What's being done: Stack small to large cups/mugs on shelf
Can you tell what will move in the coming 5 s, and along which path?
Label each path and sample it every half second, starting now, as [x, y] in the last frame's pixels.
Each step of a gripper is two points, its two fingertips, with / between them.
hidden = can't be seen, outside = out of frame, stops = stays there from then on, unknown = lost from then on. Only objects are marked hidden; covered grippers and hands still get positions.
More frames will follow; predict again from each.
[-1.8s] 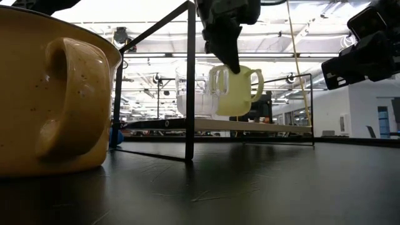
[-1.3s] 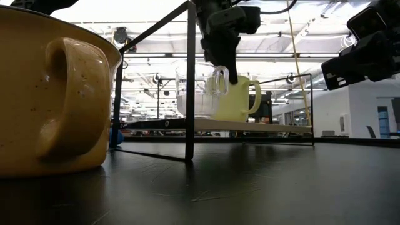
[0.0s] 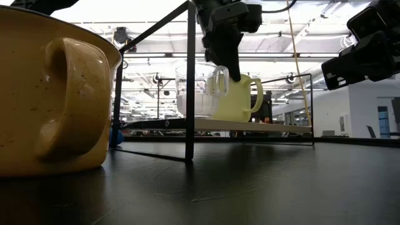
left gripper: [238, 81]/[223, 79] [241, 47]/[215, 32] outside outside outside outside outside [102, 17]/[76, 31] [88, 19]/[65, 29] [81, 26]/[59, 28] [80, 26]/[56, 29]

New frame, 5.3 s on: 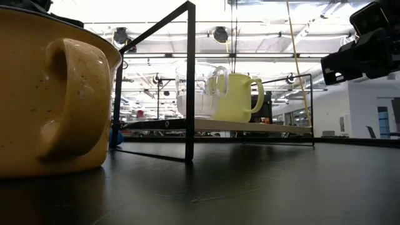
left gripper: [81, 26]/[55, 30] [83, 27]/[52, 29] [87, 28]/[46, 22] [87, 28]/[41, 15] [81, 28]/[41, 18] [80, 29]/[41, 19] [80, 29]/[41, 19] [81, 27]/[41, 16] [81, 26]/[41, 13] [80, 28]/[41, 16] [80, 29]/[41, 18]
right gripper: [323, 63]/[327, 83] [323, 62]/[327, 83] [323, 62]/[327, 82] [322, 57]/[327, 79] [320, 45]/[324, 69] [310, 28]/[314, 49] [275, 0]/[281, 16] outside outside outside outside

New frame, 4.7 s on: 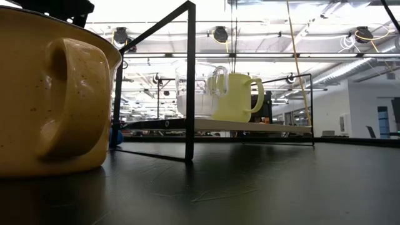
left gripper: [80, 28]/[41, 18] [80, 29]/[41, 19] [79, 29]/[41, 20] [80, 30]/[41, 21] [76, 26]/[33, 12] [73, 24]/[29, 9] [73, 26]/[30, 15] [72, 28]/[31, 22] [76, 26]/[31, 22] [65, 34]/[26, 29] [57, 42]/[23, 36]

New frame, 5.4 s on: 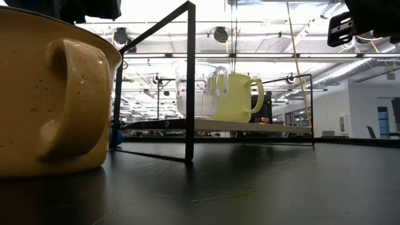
large orange speckled mug: [45, 94] [45, 94] [42, 94] [39, 54] [38, 22] hidden hidden hidden [349, 38] [343, 55] [337, 72]
left gripper: [59, 47]/[25, 41] [66, 56]/[38, 50] [68, 58]/[57, 54] outside outside outside outside outside outside outside outside

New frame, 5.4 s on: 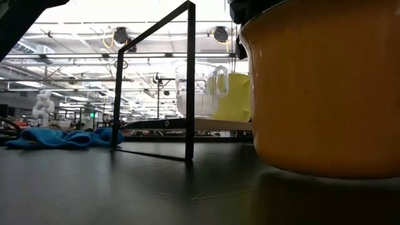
large orange speckled mug: [333, 86] [339, 92] [340, 93] [336, 95] stops
left gripper: [278, 50]/[286, 48] [278, 58]/[286, 55] [276, 58]/[290, 55] [262, 51]/[293, 44] [246, 13]/[275, 0] outside [148, 5]/[110, 16] [120, 44]/[90, 67] [116, 78]/[82, 89] stops
right gripper: outside outside outside outside outside outside outside outside [309, 22]/[344, 25] [301, 12]/[333, 7] [295, 22]/[328, 16]

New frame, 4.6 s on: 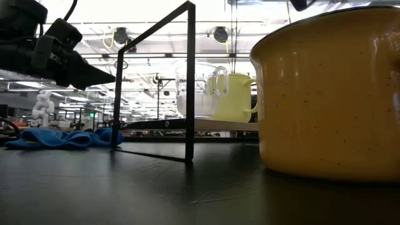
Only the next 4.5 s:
large orange speckled mug: [336, 95] [336, 95] [336, 95] [336, 95] [336, 95] [339, 92] [350, 78] [346, 52] [346, 38] [345, 69]
right gripper: [299, 10]/[331, 3] [293, 26]/[327, 20] [286, 43]/[326, 39] [293, 48]/[328, 44] [304, 54]/[326, 51] [311, 55]/[320, 53] [316, 47]/[324, 46] [316, 23]/[324, 22] [331, 12]/[339, 12] [334, 42]/[342, 44]

